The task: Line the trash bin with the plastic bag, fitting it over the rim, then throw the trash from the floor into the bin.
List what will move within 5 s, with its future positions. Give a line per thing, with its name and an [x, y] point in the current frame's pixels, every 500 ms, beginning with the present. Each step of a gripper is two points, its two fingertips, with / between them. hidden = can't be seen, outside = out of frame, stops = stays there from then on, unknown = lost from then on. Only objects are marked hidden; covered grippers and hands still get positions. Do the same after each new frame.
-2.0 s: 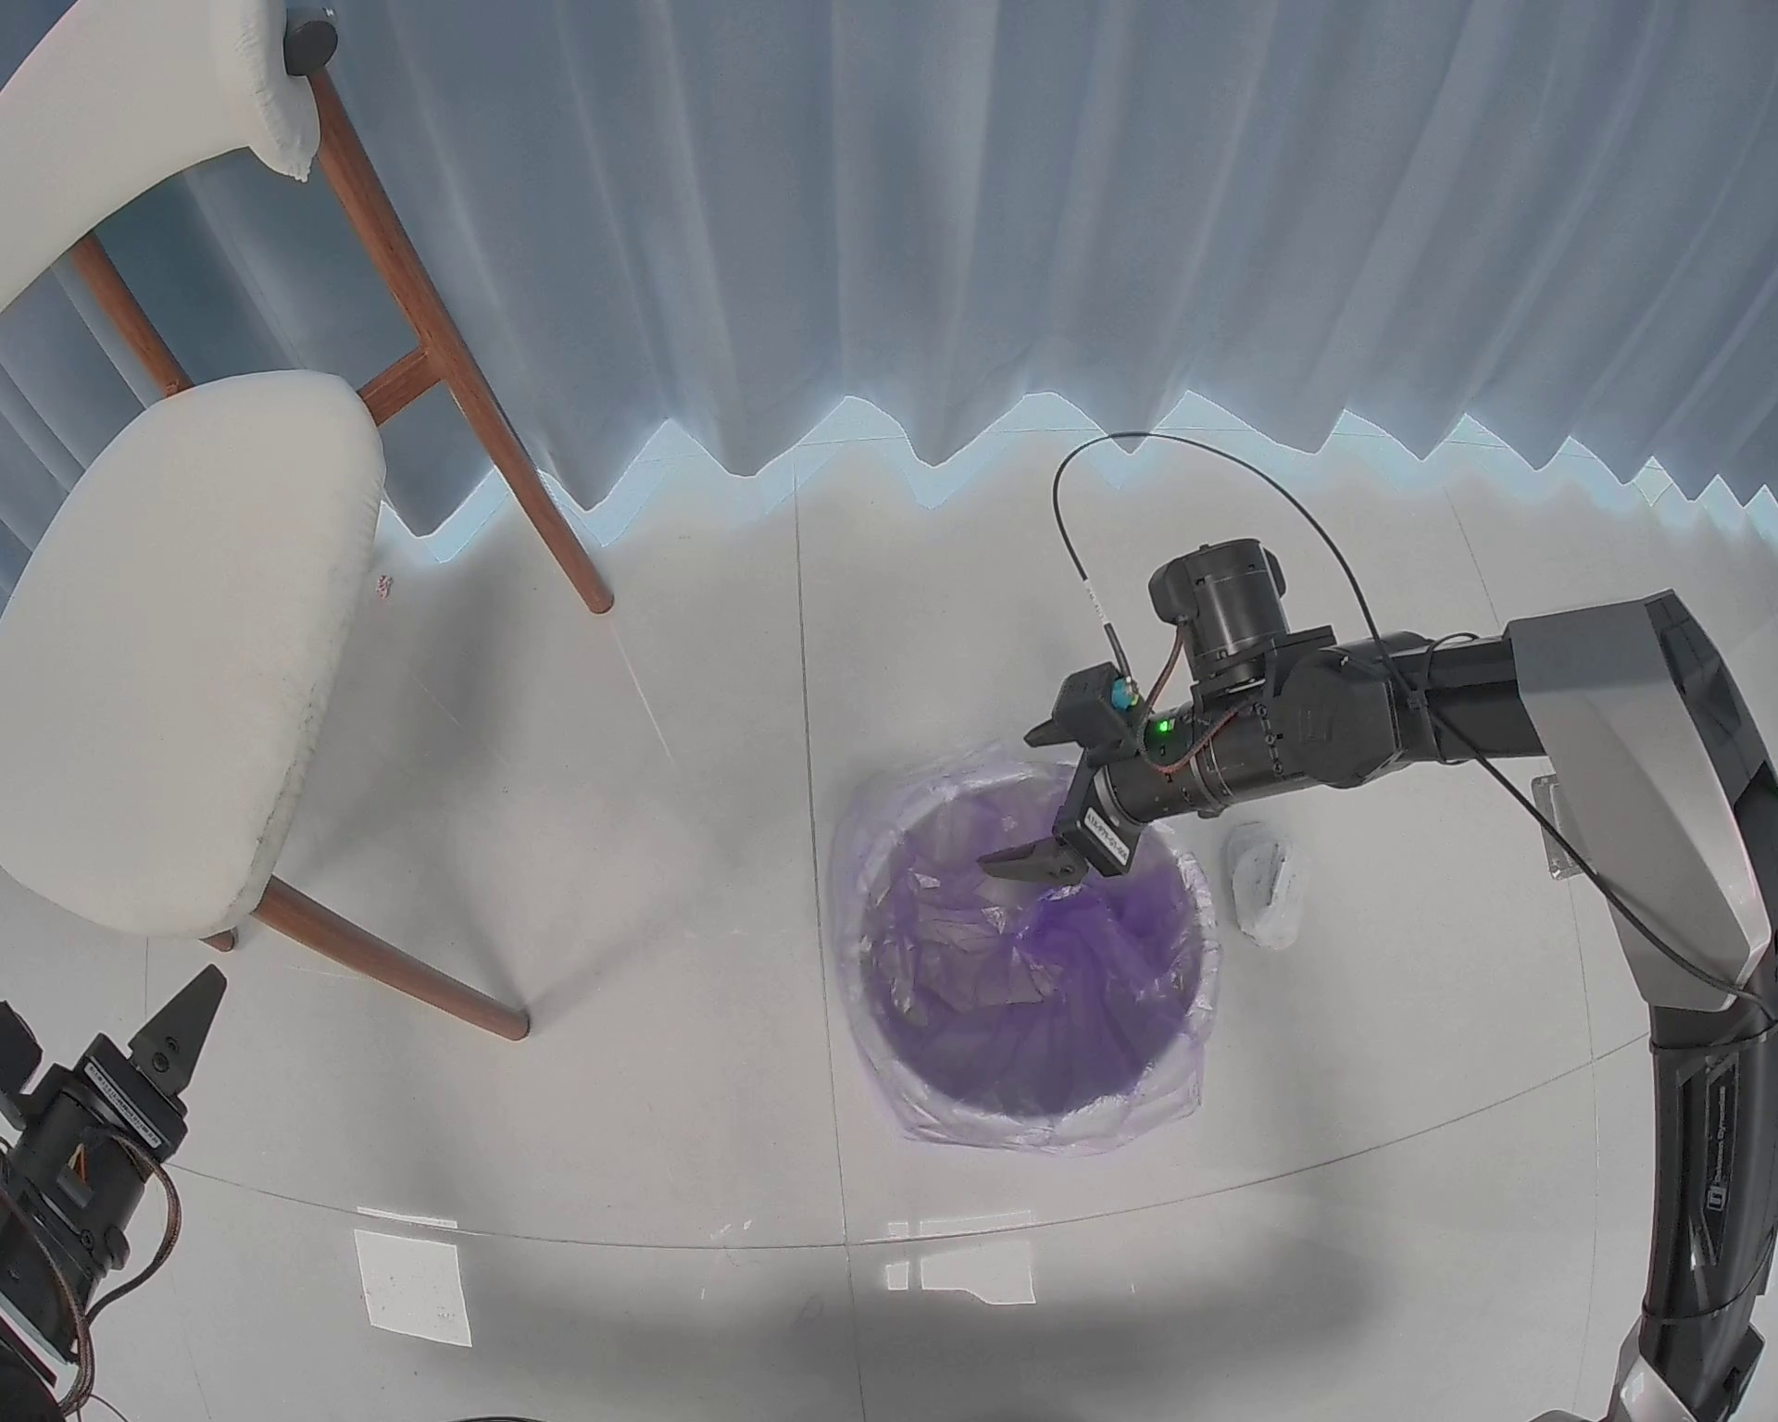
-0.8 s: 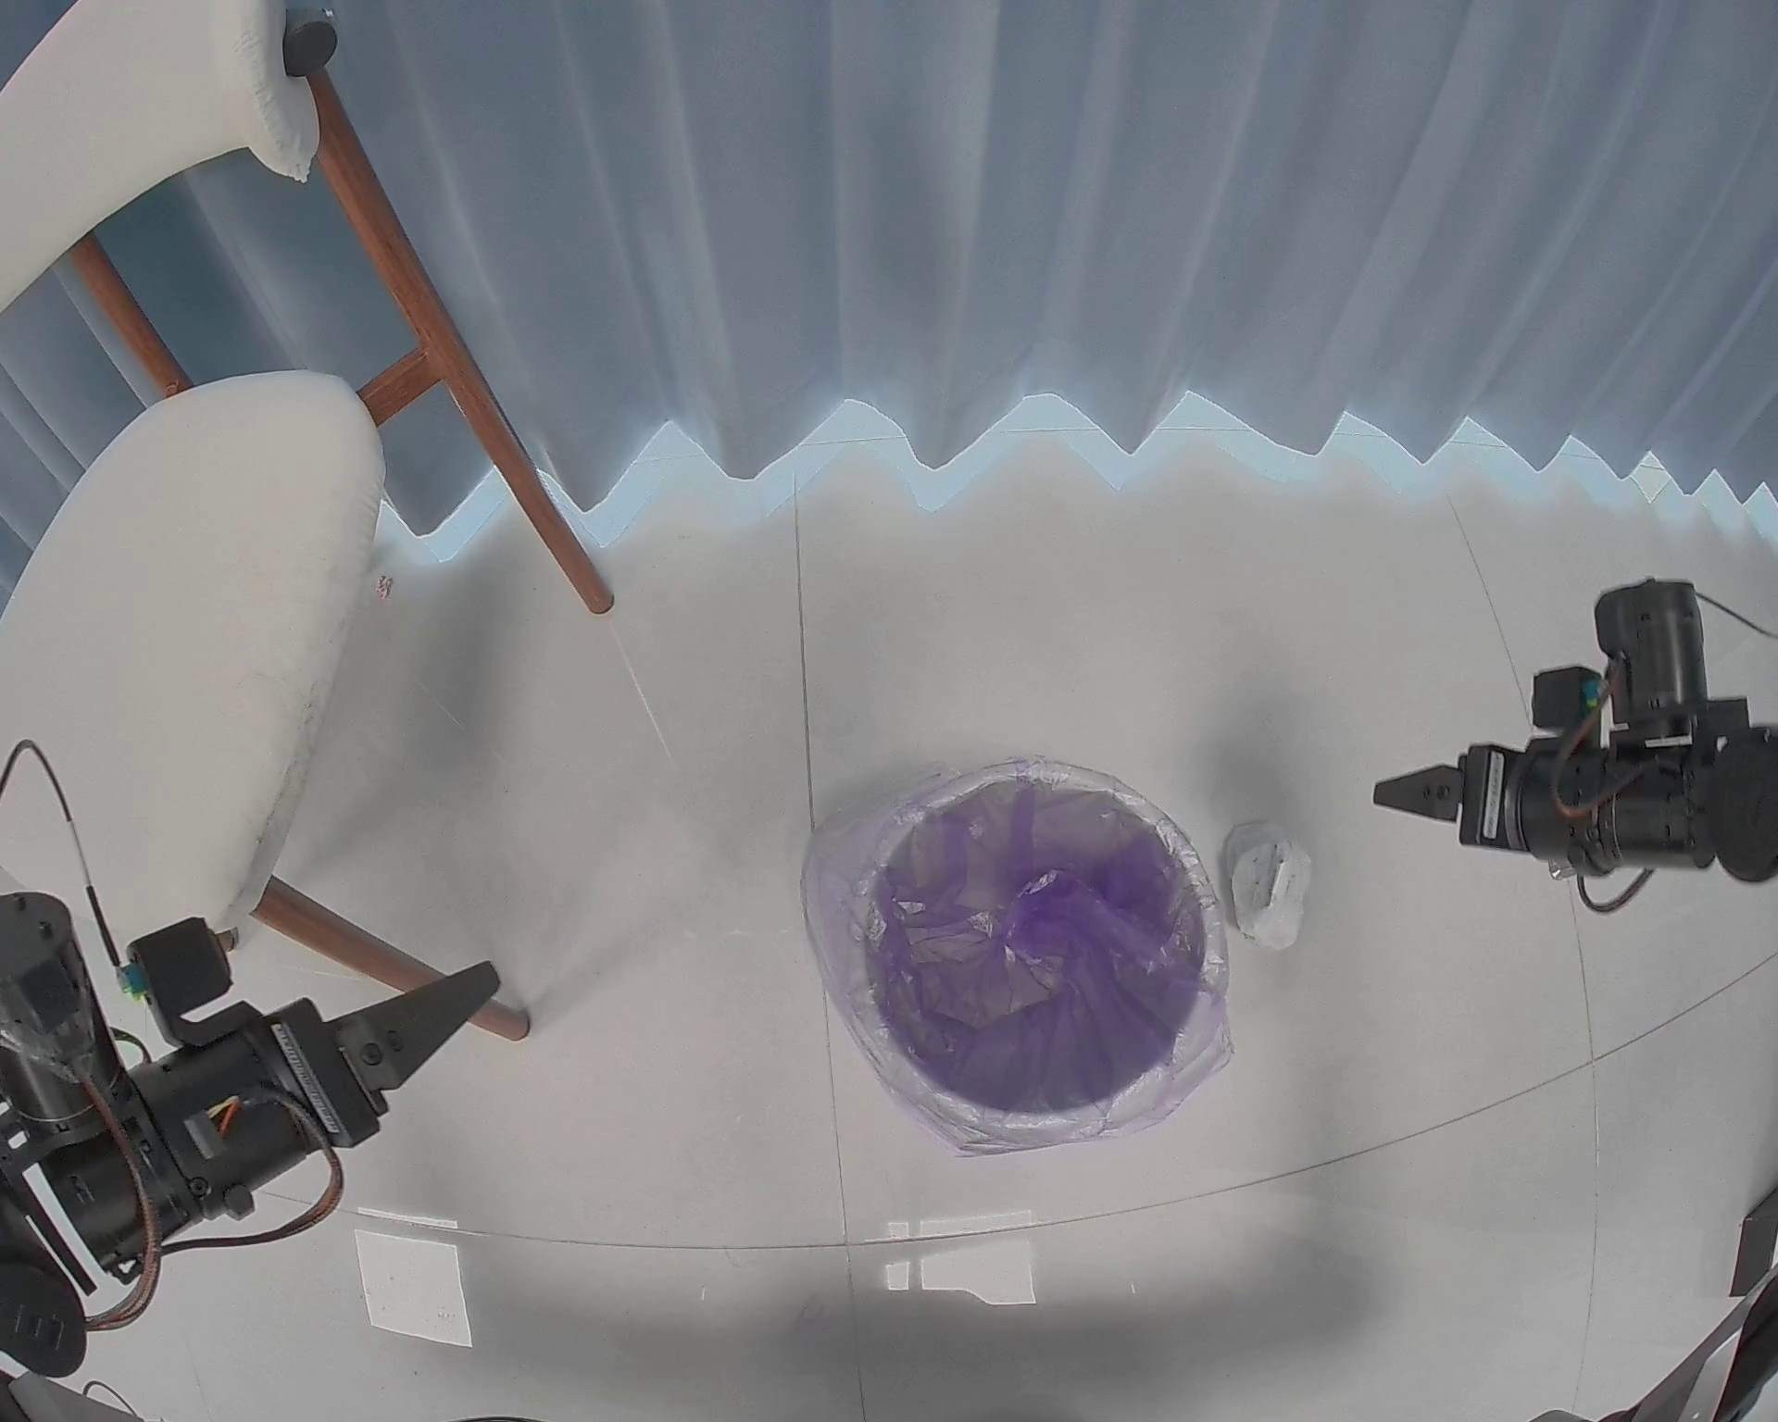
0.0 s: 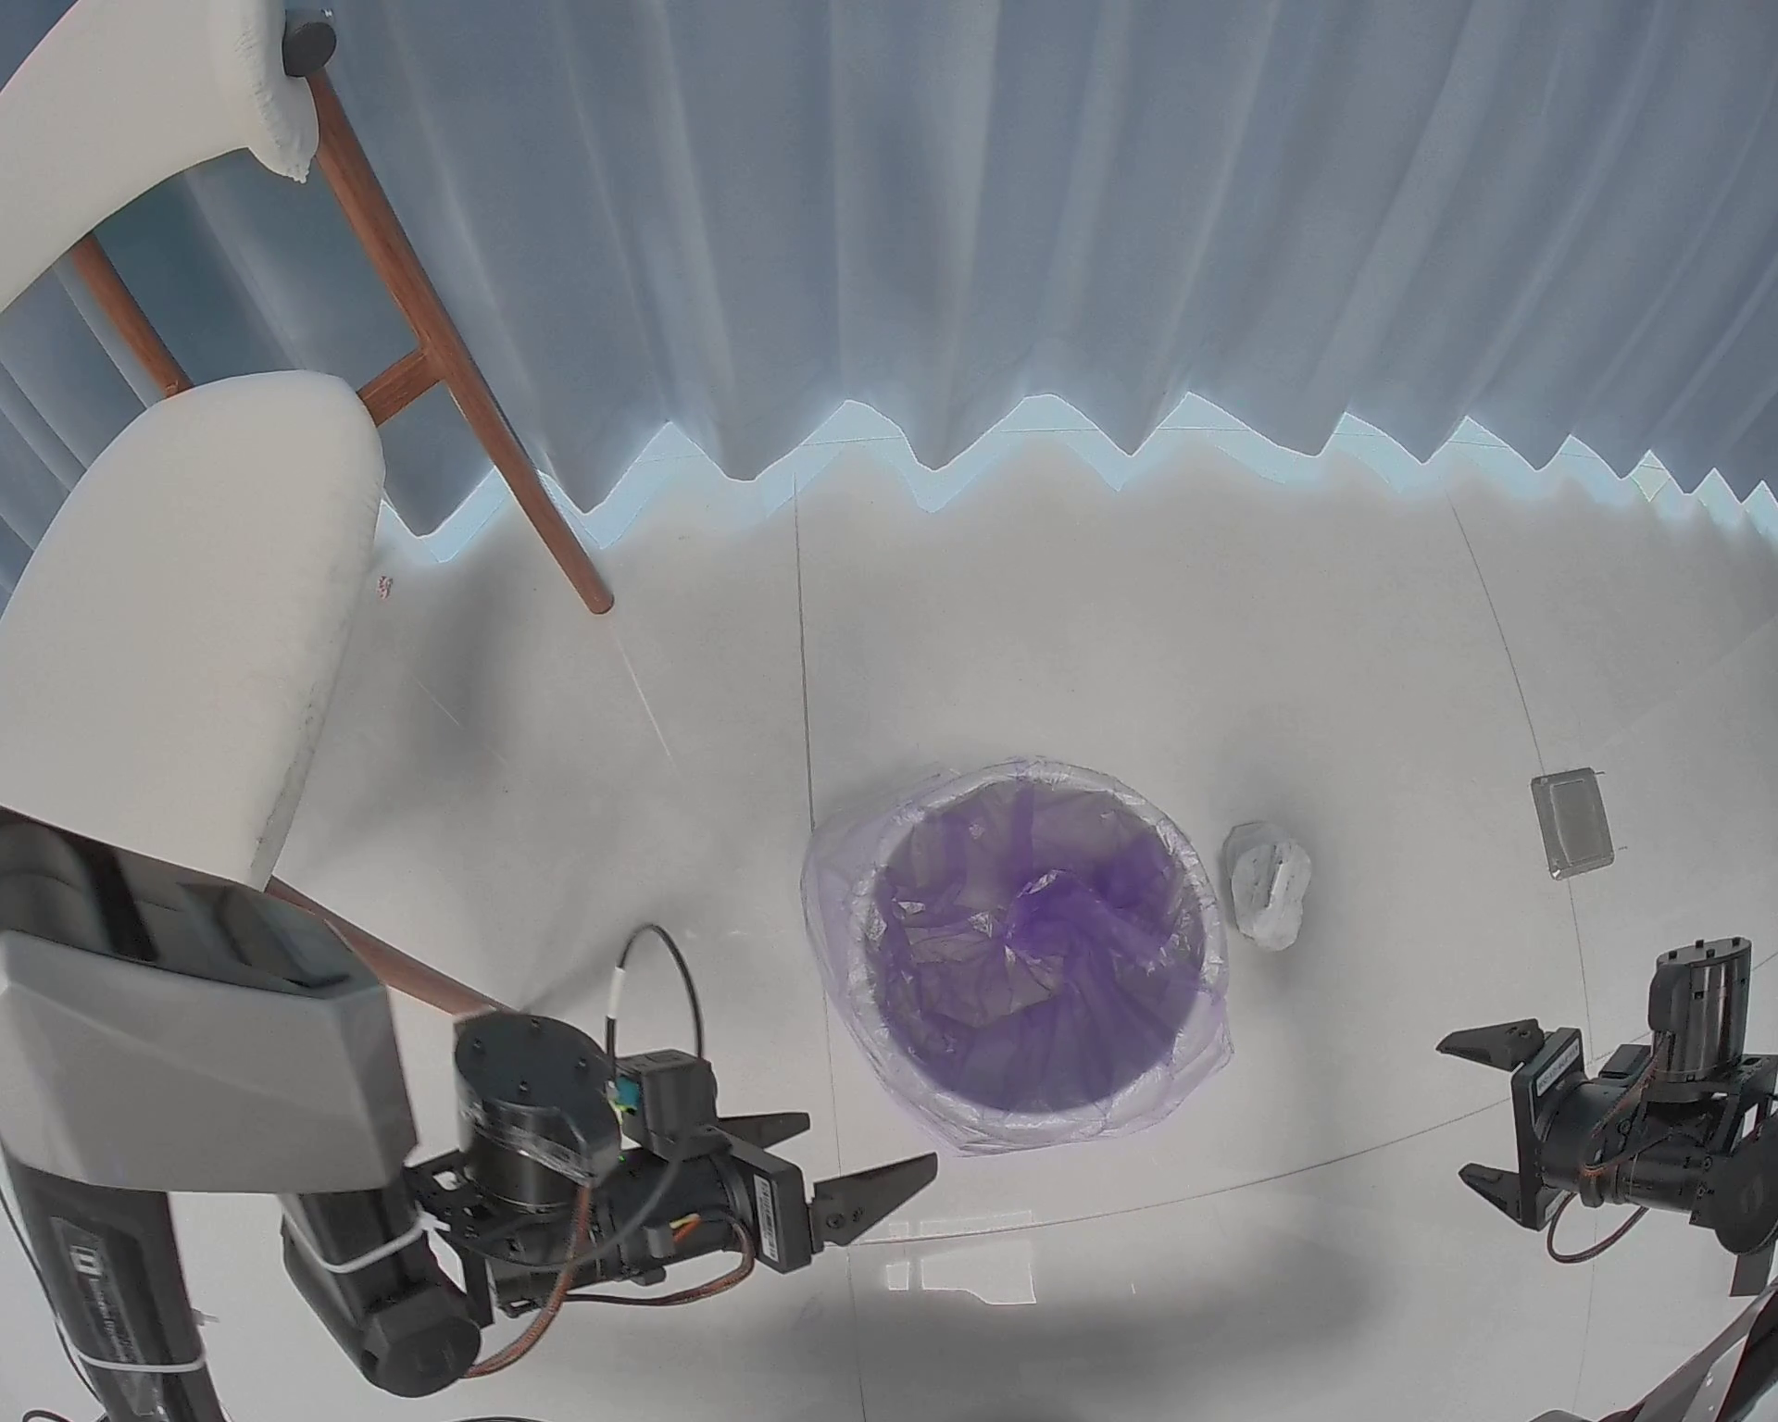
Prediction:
round trash bin: [1036, 942] [1036, 942] [1036, 942] [1036, 941] [1036, 939] [1036, 937] [1020, 946] [994, 963] [1022, 942] stops
robot's left gripper: [806, 1122]/[927, 1164] [814, 1159]/[936, 1195] [842, 1146]/[961, 1168] [849, 1095]/[966, 1104] [830, 1135]/[948, 1139] [824, 1115]/[947, 1113] [699, 1143]/[833, 1139] [747, 1038]/[863, 1013] [768, 1011]/[878, 986] [747, 1010]/[861, 987] [725, 1045]/[841, 1028]
robot's right gripper: [1446, 1053]/[1468, 1175] [1446, 1004]/[1465, 1124] [1445, 1007]/[1464, 1126] [1445, 1010]/[1464, 1129] [1443, 1012]/[1463, 1132] [1439, 1021]/[1460, 1140] [1433, 1029]/[1456, 1147] [1433, 1034]/[1457, 1151] stops

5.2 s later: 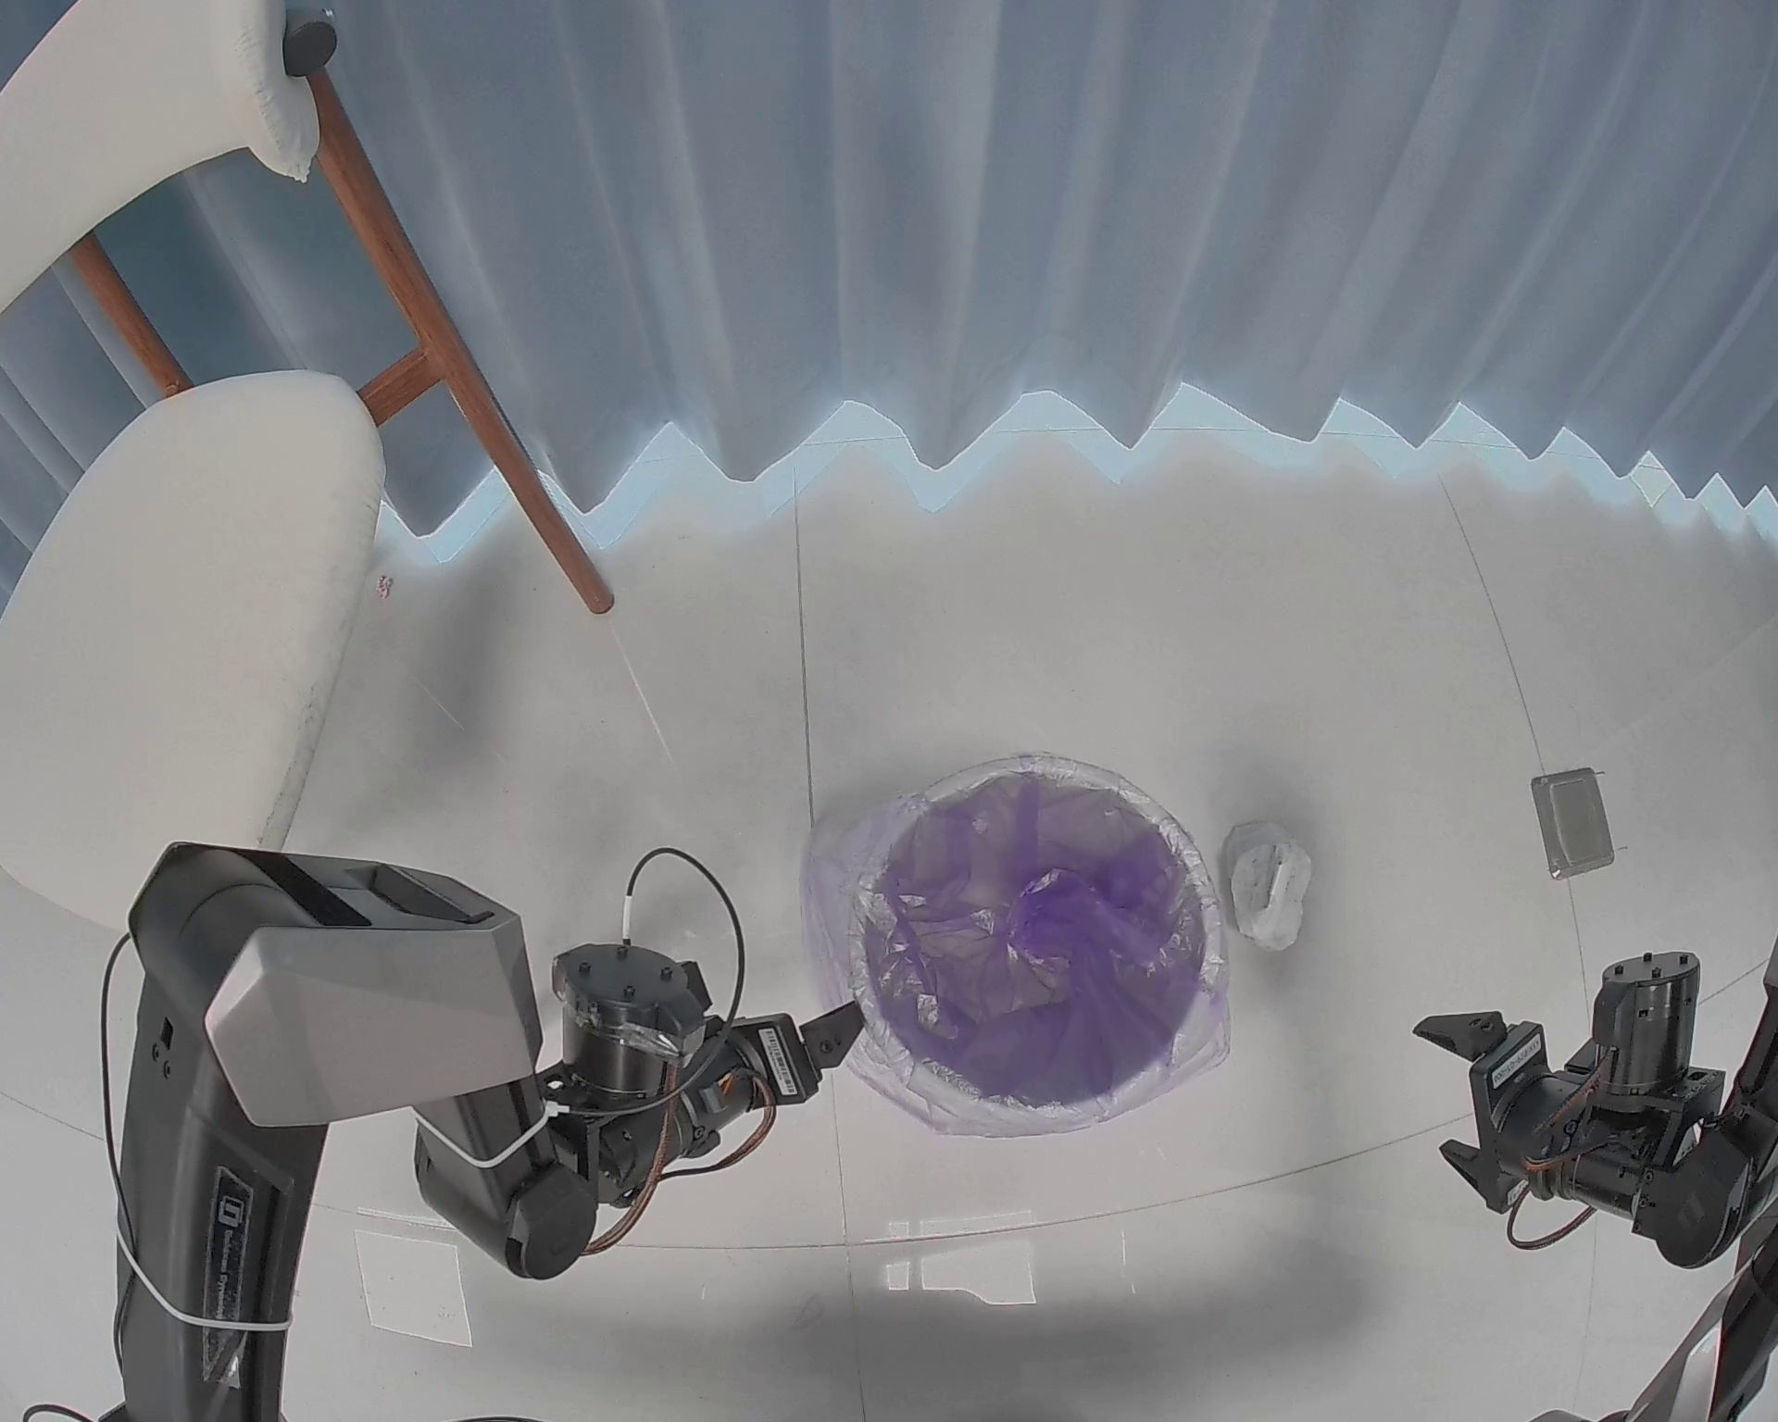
robot's left gripper: [747, 1026]/[861, 1008] [765, 1007]/[874, 983] [774, 1007]/[882, 980] [750, 1013]/[866, 984] [554, 1012]/[682, 968] [326, 1034]/[419, 972] [376, 1072]/[465, 1029] [617, 1063]/[741, 1048] [745, 1042]/[862, 1072] [746, 1076]/[853, 1090] [783, 1042]/[887, 1033]
robot's right gripper: [1422, 1040]/[1448, 1155] [1419, 1045]/[1445, 1159] [1415, 1052]/[1442, 1165] [1410, 1060]/[1439, 1172] [1415, 1059]/[1452, 1165] [1400, 1046]/[1456, 1133] [1293, 1065]/[1365, 1136] [1253, 1120]/[1346, 1163] [1197, 1128]/[1297, 1122] [1167, 1064]/[1261, 1060] [1148, 1052]/[1238, 1051]

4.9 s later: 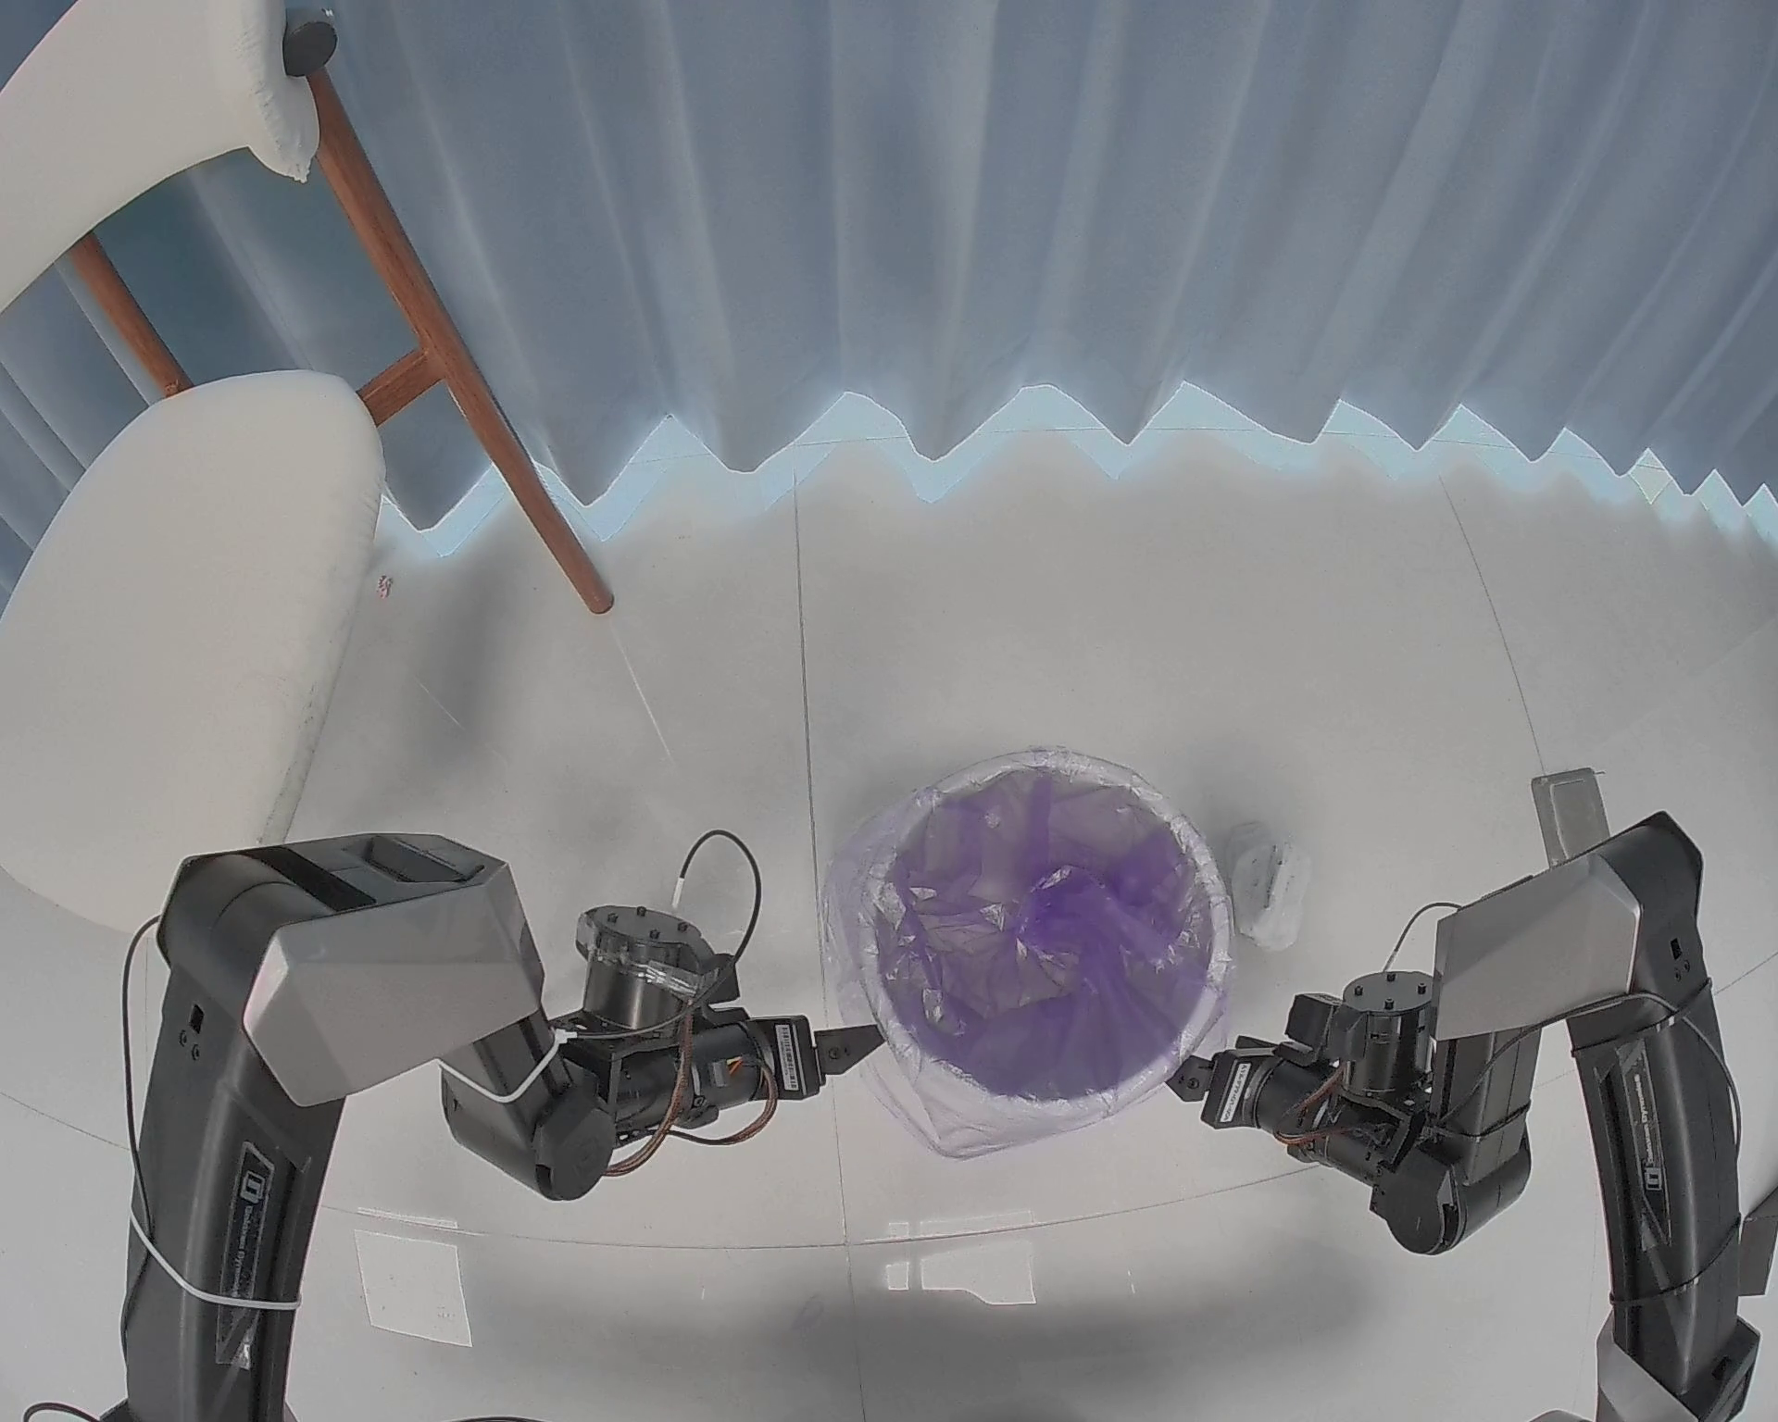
robot's left gripper: [775, 1037]/[879, 1033] [795, 1070]/[897, 1045] [796, 1075]/[901, 1048] [812, 1050]/[913, 1092] [836, 1104]/[933, 1176] [844, 1035]/[952, 1096] [890, 1063]/[896, 1066] [852, 1105]/[857, 1108] [755, 1114]/[760, 1117] [618, 1051]/[624, 1053] [593, 1057]/[600, 1059]
robot's right gripper: [1151, 1054]/[1243, 1051] [1147, 1077]/[1236, 1090] [1155, 1025]/[1245, 1038] [1181, 1103]/[1273, 1096] [1214, 1086]/[1307, 1086] [1216, 1083]/[1308, 1083] [1217, 1085]/[1309, 1087] [1222, 1082]/[1316, 1085] [1206, 1083]/[1283, 1029] [1188, 1033]/[1251, 951] [1201, 1027]/[1204, 1022]

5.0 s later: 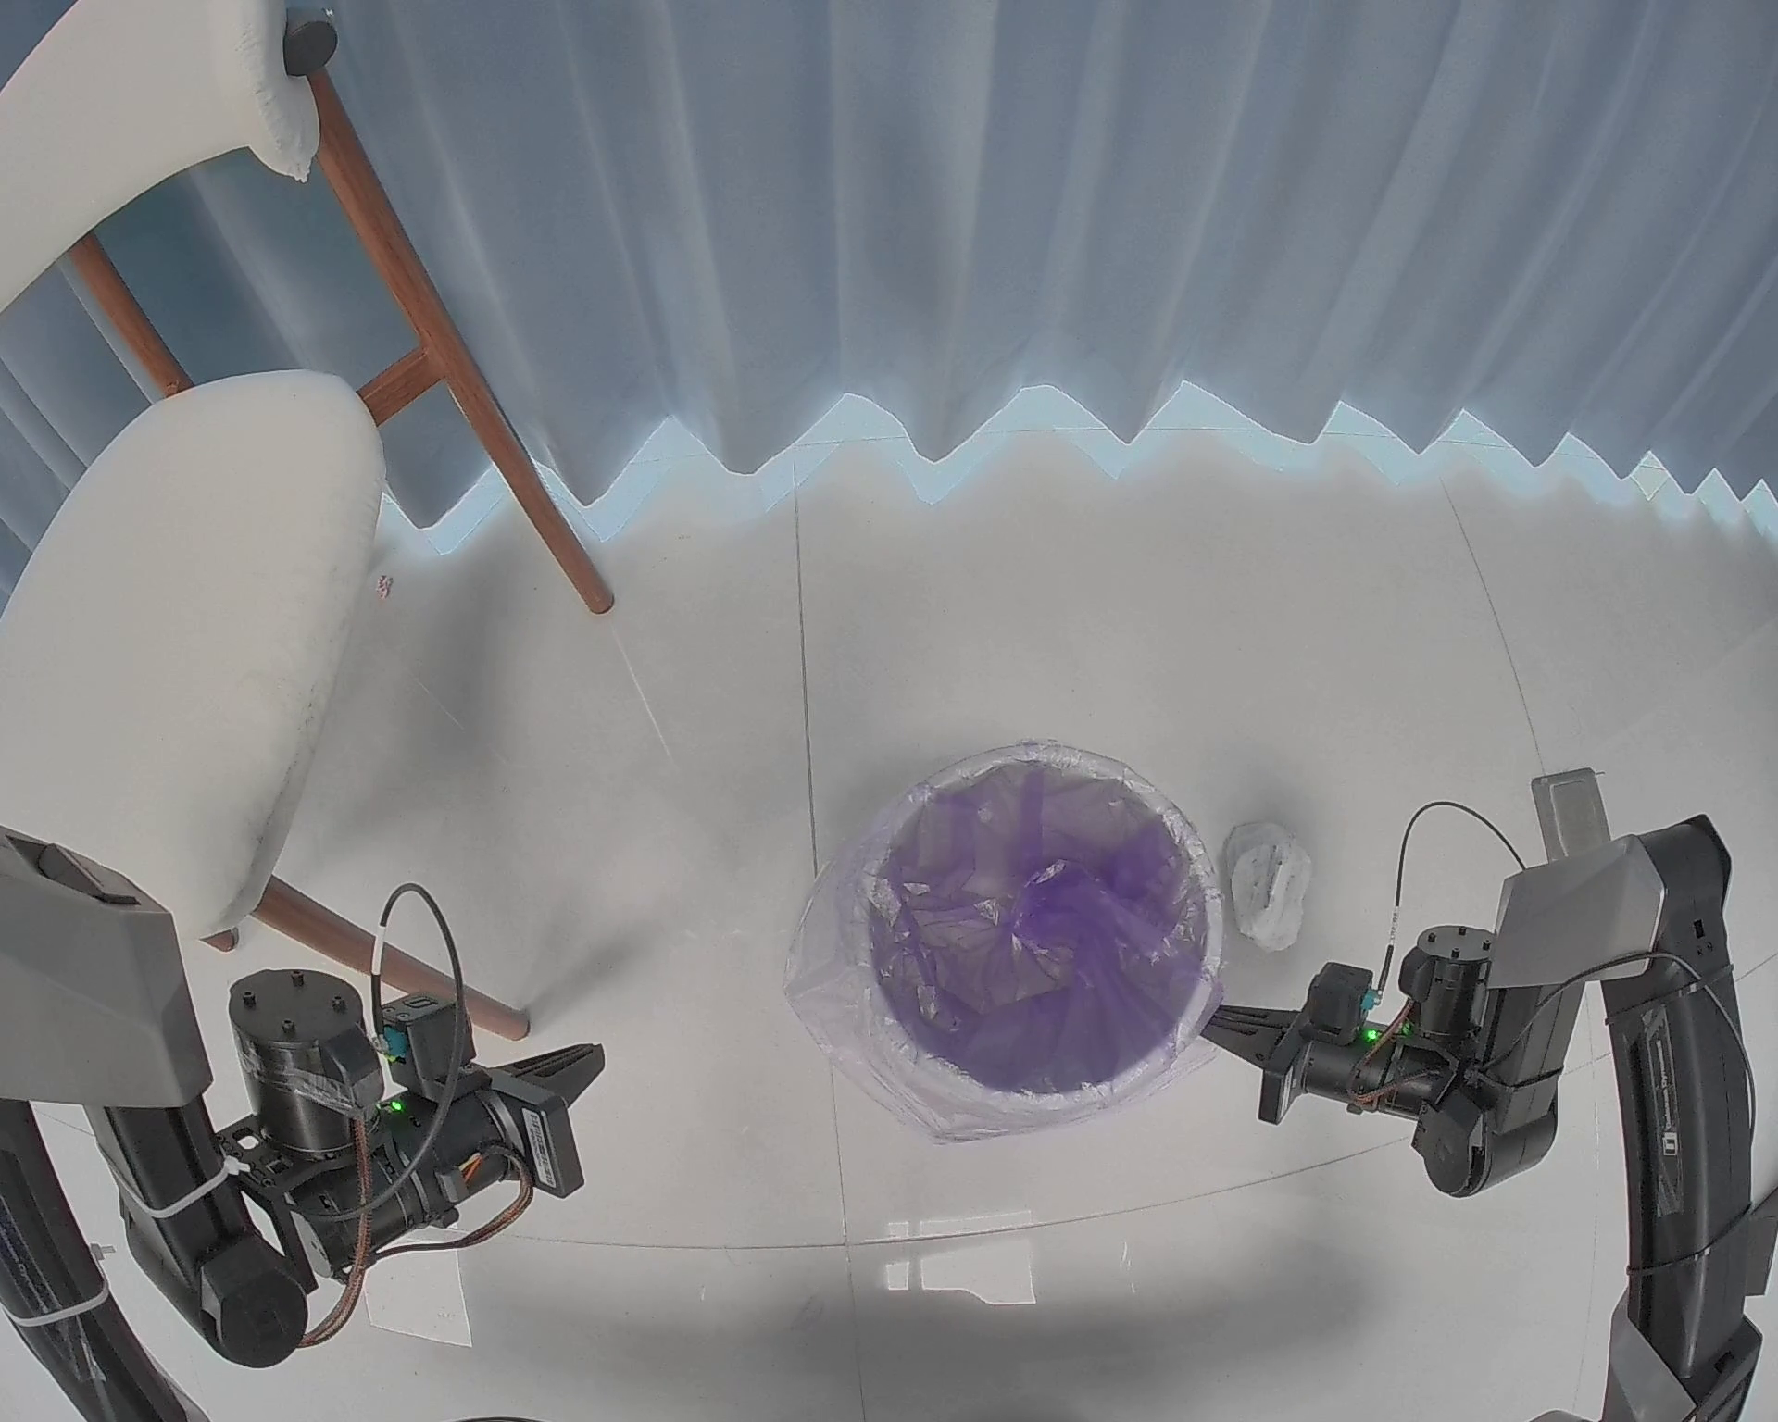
robot's left gripper: [593, 1057]/[600, 1059] [607, 1069]/[614, 1071] [627, 1055]/[633, 1057] [769, 990]/[774, 995] [798, 971]/[815, 994] [738, 910]/[813, 1010] [786, 905]/[856, 1006] [829, 970]/[833, 976] [835, 1023]/[839, 1028] [828, 1023]/[832, 1027] [747, 1011]/[829, 1100]
robot's right gripper: [1201, 1027]/[1204, 1022] [1189, 1081]/[1192, 1079] [1175, 1059]/[1235, 1014] [1267, 1097]/[1330, 1050] [1305, 1096]/[1369, 1051] [1301, 1101]/[1365, 1054] [1302, 1099]/[1366, 1051] [1304, 1103]/[1369, 1056] [1305, 1118]/[1370, 1072] [1304, 1120]/[1373, 1076] [1315, 1120]/[1384, 1078]

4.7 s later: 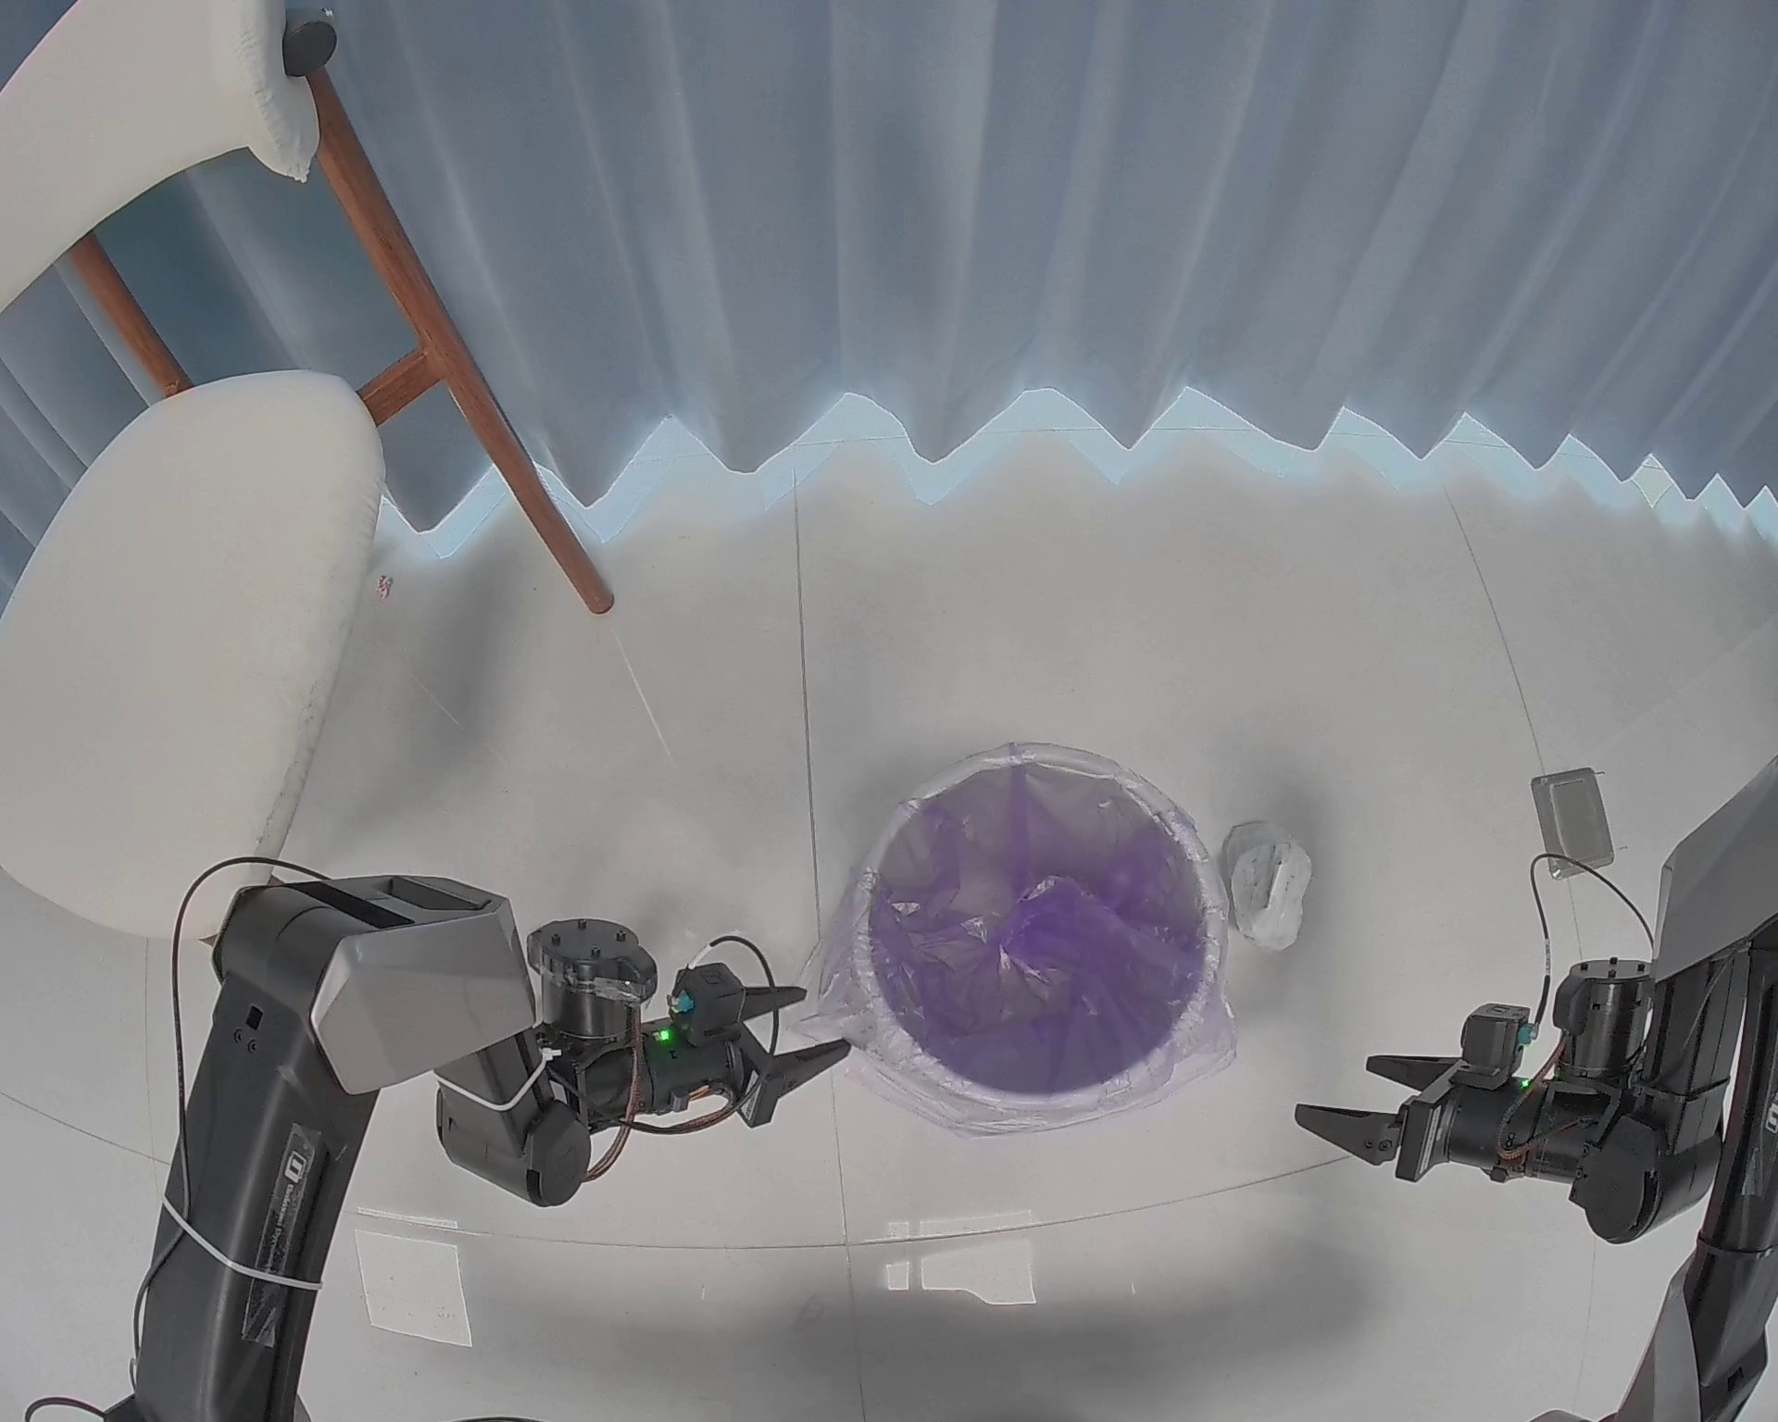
crumpled white trash: [1267, 883] [1267, 883] [1267, 883] [1267, 883] [1267, 883] [1268, 884] [1269, 885] [1297, 901] [1344, 925] [1410, 889] [1397, 830]
robot's left gripper: [804, 996]/[845, 1043] [683, 958]/[774, 1049] [374, 765]/[493, 797] [147, 900]/[241, 942] [88, 1158]/[188, 1197] [81, 1194]/[190, 1238] [73, 1186]/[208, 1259] [73, 1187]/[209, 1261] [89, 1191]/[227, 1277] [63, 1184]/[187, 1242] [81, 1194]/[207, 1259]
robot's right gripper: [1304, 1121]/[1373, 1076] [1331, 1106]/[1401, 1066] [1398, 1046]/[1476, 1019] [1457, 981]/[1542, 971] [1457, 896]/[1538, 923] [1361, 837]/[1444, 871] [1273, 830]/[1359, 856] [1273, 872]/[1299, 878] [1334, 896]/[1344, 899] [1421, 886]/[1431, 888] [1405, 796]/[1416, 793]

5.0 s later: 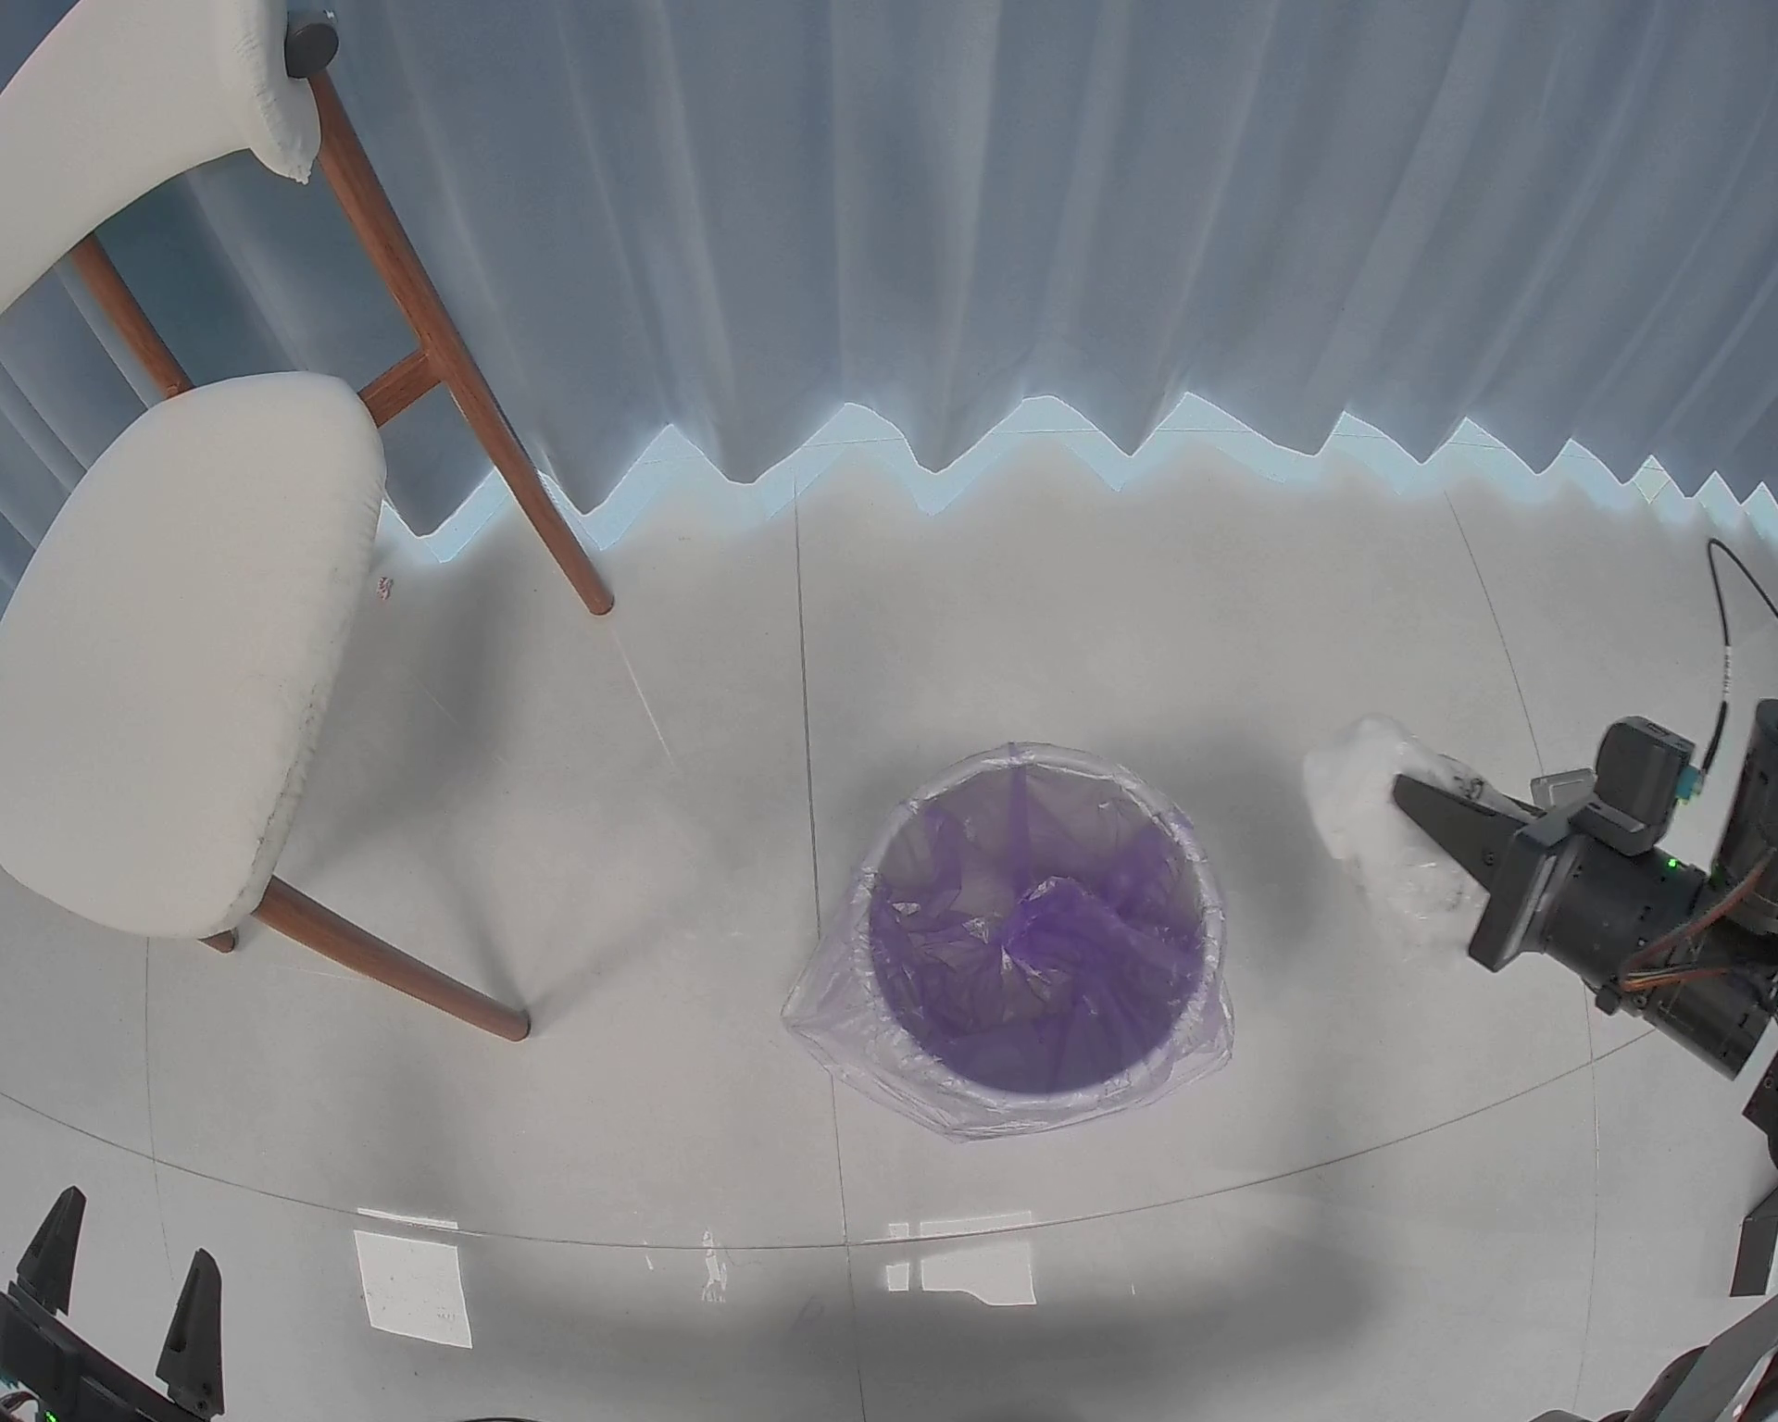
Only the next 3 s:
crumpled white trash: [1397, 830] [1120, 861] [1037, 904] [1026, 918] [1021, 950] stops
robot's right gripper: [1405, 796]/[1416, 793] [1099, 819]/[1113, 813] [1042, 888]/[1054, 882] [1032, 904]/[1044, 899] [999, 906]/[1081, 872] [1051, 855]/[1168, 807] [1435, 827]/[1543, 798]

